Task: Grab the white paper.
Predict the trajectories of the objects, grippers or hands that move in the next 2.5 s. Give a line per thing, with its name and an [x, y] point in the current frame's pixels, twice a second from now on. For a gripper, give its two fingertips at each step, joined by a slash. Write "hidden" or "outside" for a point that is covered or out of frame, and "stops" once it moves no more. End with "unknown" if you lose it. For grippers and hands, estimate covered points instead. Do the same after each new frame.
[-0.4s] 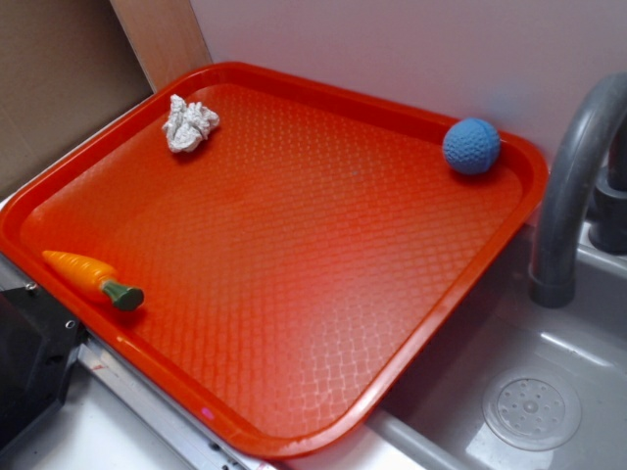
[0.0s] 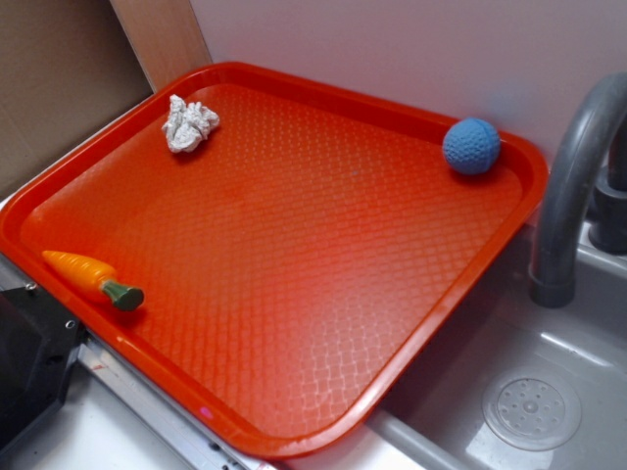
robot's right gripper: outside outside [50, 49]/[122, 23] [119, 68]/[181, 47] [164, 112]/[222, 97] [180, 130]/[233, 112]

